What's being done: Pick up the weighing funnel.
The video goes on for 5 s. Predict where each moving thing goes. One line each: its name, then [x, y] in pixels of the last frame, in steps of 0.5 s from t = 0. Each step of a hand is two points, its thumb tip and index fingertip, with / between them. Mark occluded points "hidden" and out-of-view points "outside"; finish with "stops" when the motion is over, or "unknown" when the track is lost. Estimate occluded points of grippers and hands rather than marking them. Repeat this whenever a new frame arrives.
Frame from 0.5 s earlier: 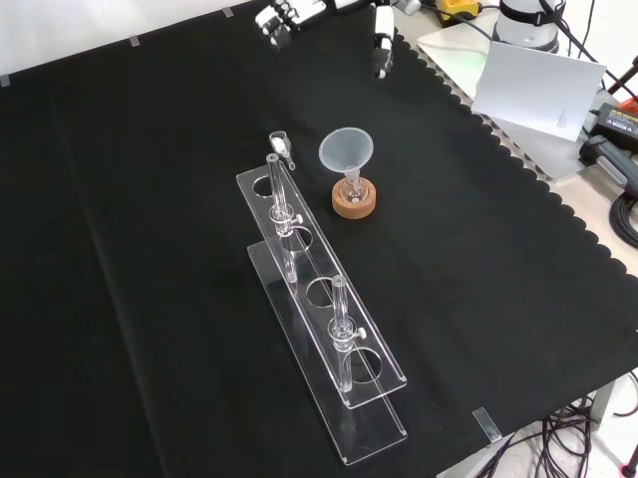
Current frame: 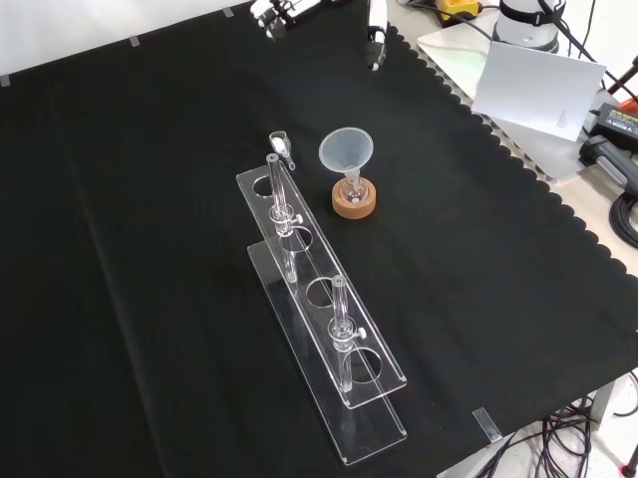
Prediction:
white five-fingered robot hand: [374, 69]/[275, 40] [354, 79]/[263, 59] [335, 89]/[250, 79] [315, 99]/[237, 99] [316, 111]/[251, 113] [325, 122]/[268, 126] [324, 127]/[274, 132] [319, 131]/[272, 138] [313, 137]/[267, 143] [307, 143]/[262, 147] [302, 147]/[259, 149]

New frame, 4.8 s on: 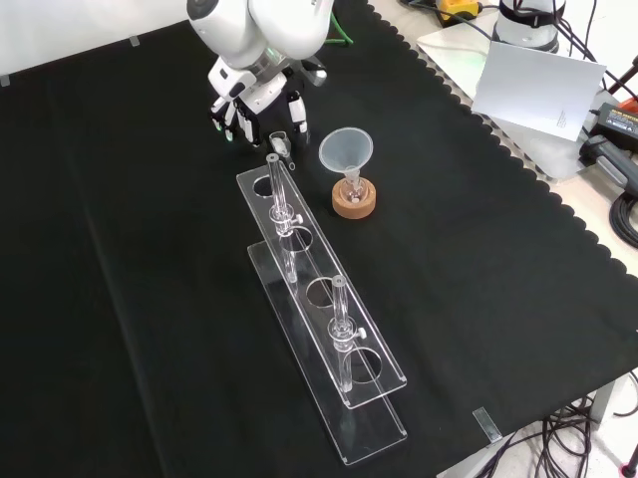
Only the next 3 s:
small glass weighing funnel: [282, 148] [280, 150] [277, 151] [275, 152] [277, 150] [276, 140] [273, 131]
white five-fingered robot hand: [303, 146]/[259, 149] [299, 148]/[260, 149] [296, 150]/[261, 149] [292, 151]/[261, 148] [293, 150]/[264, 144] [292, 140]/[264, 131] [290, 132]/[262, 121]

